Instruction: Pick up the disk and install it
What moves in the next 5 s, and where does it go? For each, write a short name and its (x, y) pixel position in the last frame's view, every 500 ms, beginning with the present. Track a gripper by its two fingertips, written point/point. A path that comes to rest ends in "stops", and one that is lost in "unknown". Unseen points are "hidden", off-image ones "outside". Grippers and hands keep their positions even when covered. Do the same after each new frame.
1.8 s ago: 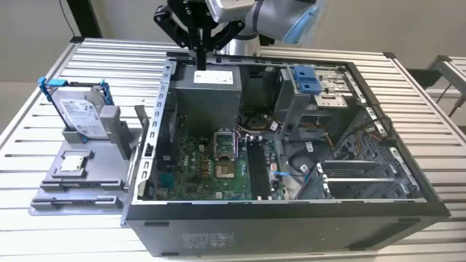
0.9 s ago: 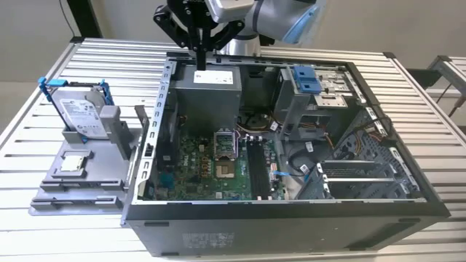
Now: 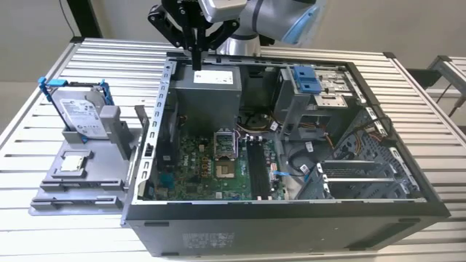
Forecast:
gripper: (205, 72)/(205, 72) (199, 72)/(199, 72) (188, 70)/(188, 70) (184, 66)/(184, 66) (176, 62)/(176, 62) (166, 61)/(166, 61) (157, 60)/(157, 60) (149, 60)/(149, 60) (138, 60)/(138, 60) (128, 61)/(128, 61) (118, 61)/(118, 61)

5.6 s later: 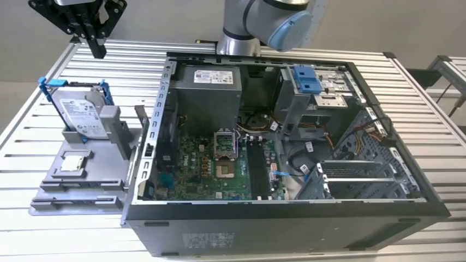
gripper: (112, 61)/(112, 61) (112, 61)/(112, 61) (111, 61)/(111, 61) (110, 61)/(110, 61) (110, 61)/(110, 61) (110, 61)/(110, 61) (108, 61)/(108, 61) (99, 61)/(99, 61) (86, 60)/(86, 60) (73, 61)/(73, 61) (63, 62)/(63, 62)

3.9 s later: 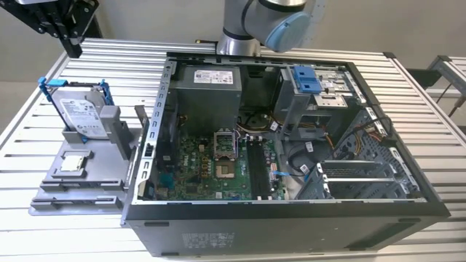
gripper: (89, 60)/(89, 60) (75, 60)/(75, 60) (64, 61)/(64, 61) (62, 62)/(62, 62) (60, 62)/(60, 62) stops

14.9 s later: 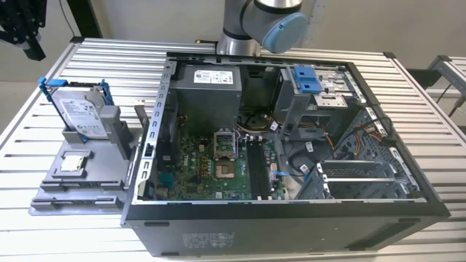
gripper: (52, 63)/(52, 63) (54, 64)/(54, 64) (56, 66)/(56, 66) (56, 67)/(56, 67) (57, 68)/(57, 68) (57, 68)/(57, 68) (59, 69)/(59, 69) (59, 69)/(59, 69) (63, 49)/(47, 78) stops

